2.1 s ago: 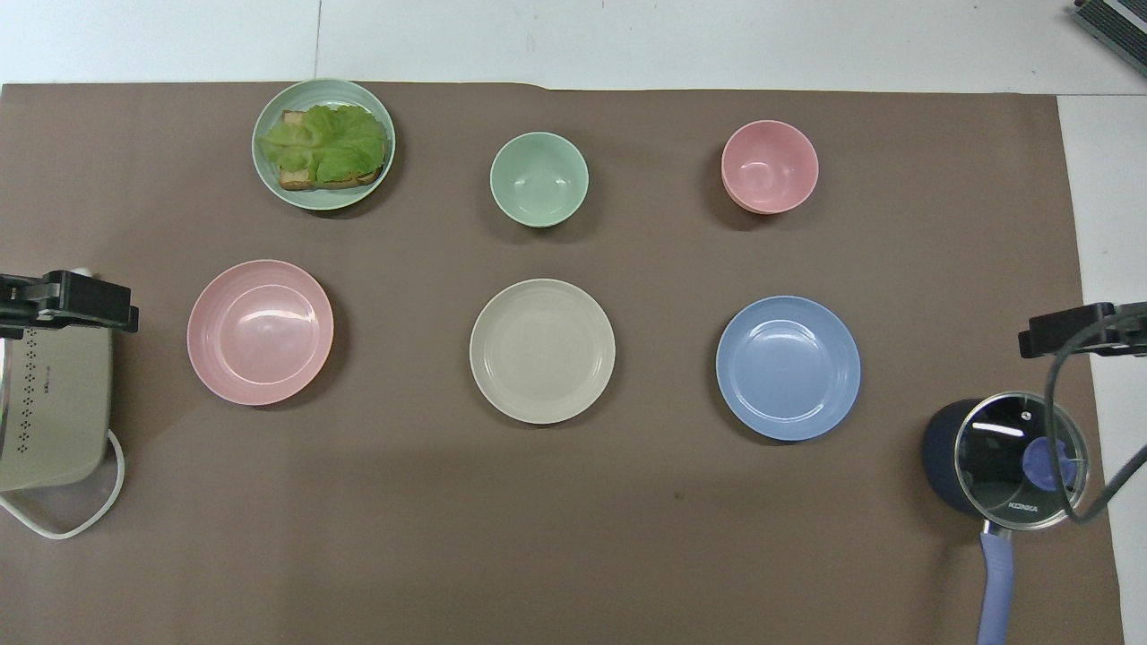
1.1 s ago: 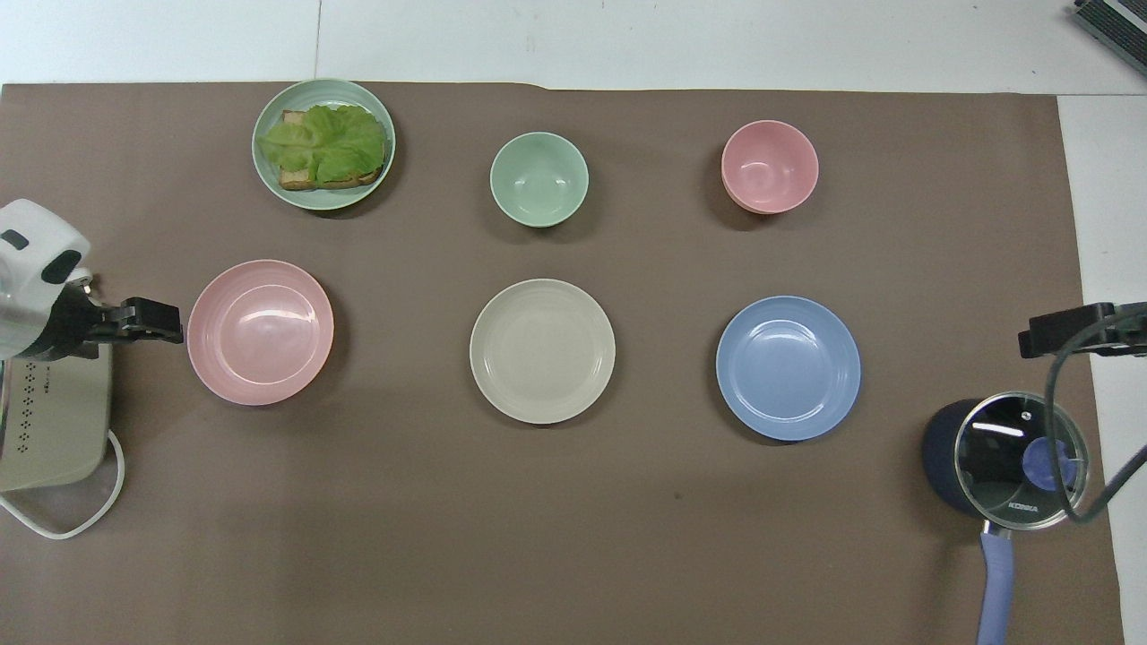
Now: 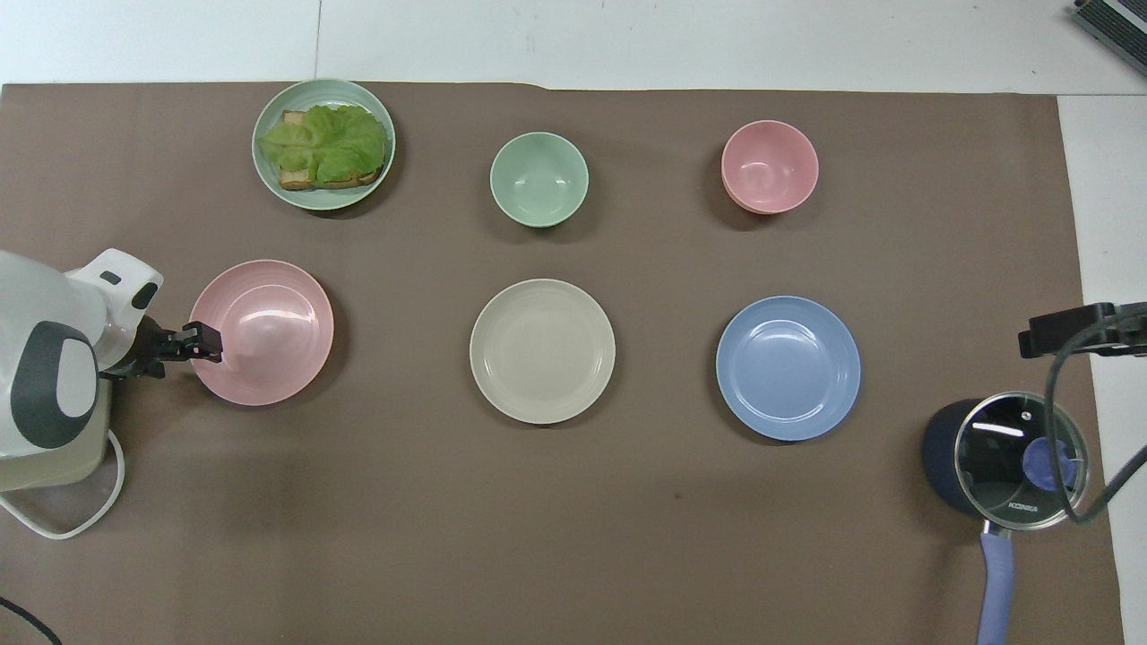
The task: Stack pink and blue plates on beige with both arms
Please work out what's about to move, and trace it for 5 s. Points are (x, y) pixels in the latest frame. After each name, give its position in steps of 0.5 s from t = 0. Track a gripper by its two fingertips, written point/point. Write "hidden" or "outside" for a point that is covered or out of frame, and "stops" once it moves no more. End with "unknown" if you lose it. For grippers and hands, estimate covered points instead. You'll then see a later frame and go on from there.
pink plate: (260, 331) (263, 342) (257, 328) (408, 335) (516, 356) (536, 356) stops
robot's left gripper: (212, 352)/(158, 367) (191, 359)/(188, 360) (173, 350)/(171, 351) (320, 360)/(318, 361) (452, 391)/(449, 392) (467, 387)/(465, 388) (483, 371)/(441, 395) (390, 307)/(325, 344) (209, 280)/(118, 296) (129, 286)/(26, 297) (100, 288)/outside
robot's right gripper: (1134, 343)/(1029, 345) (1134, 343)/(1029, 345) (1134, 343)/(1029, 345) (1130, 343)/(1025, 346) (1128, 343)/(1023, 345) (1126, 344)/(1021, 347) (1125, 345)/(1021, 348) (1086, 341)/(989, 344) (964, 355)/(890, 365) (908, 383)/(844, 392) (884, 399)/(828, 407)

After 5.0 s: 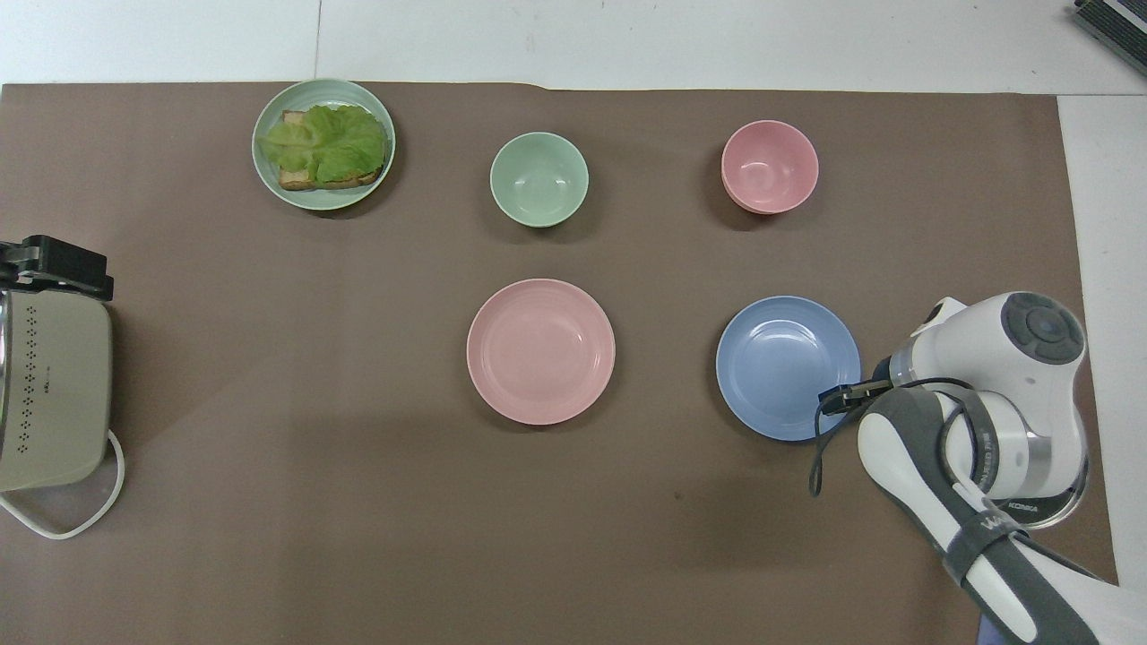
blue plate: (789, 367) (792, 393) (796, 393) (805, 373) (813, 355) (699, 339) (566, 337) (541, 337) (540, 345) stops
robot's right gripper: (884, 399)/(828, 407) (861, 402)/(844, 405) (866, 383)/(863, 384) (894, 360)/(892, 361) (909, 335)/(906, 336) (778, 327)/(774, 327) (648, 344)/(645, 344) (619, 347)/(616, 347) (615, 354)/(612, 354) (637, 352)/(601, 348) (752, 294)/(683, 289)

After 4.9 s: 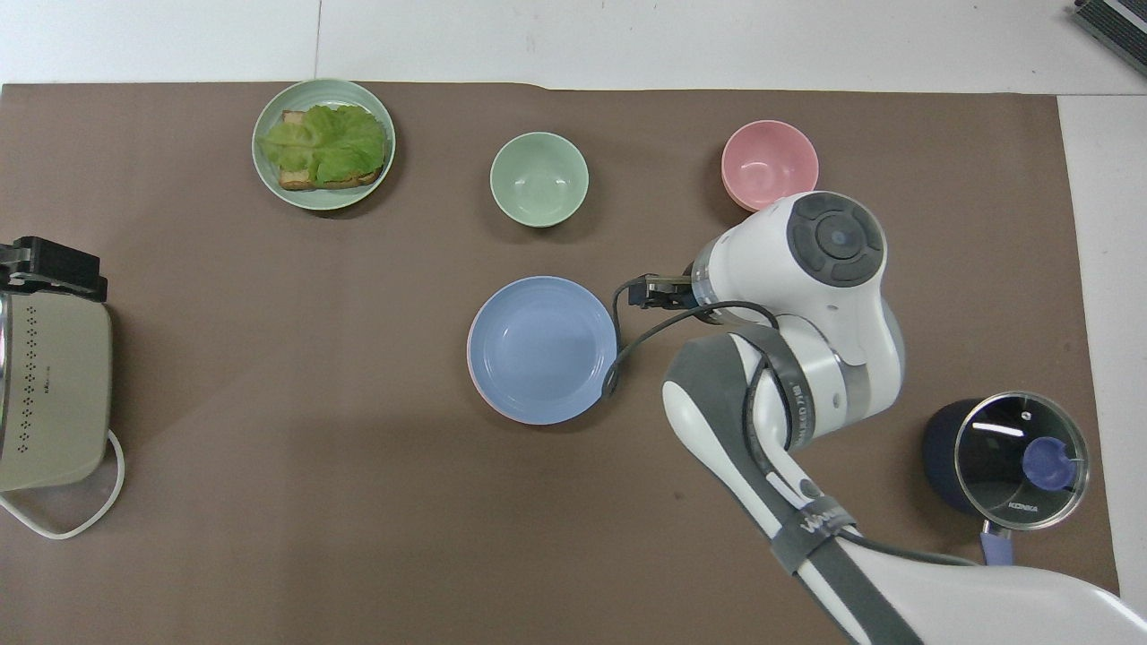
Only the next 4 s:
robot's right gripper: (711, 308)/(644, 303) (840, 279)/(765, 274) (970, 297)/(885, 295) (1117, 306)/(1020, 303) outside/(1045, 318) (1145, 331)/(1041, 339) (1145, 337)/(1041, 345) outside/(1045, 348) outside/(1046, 352)

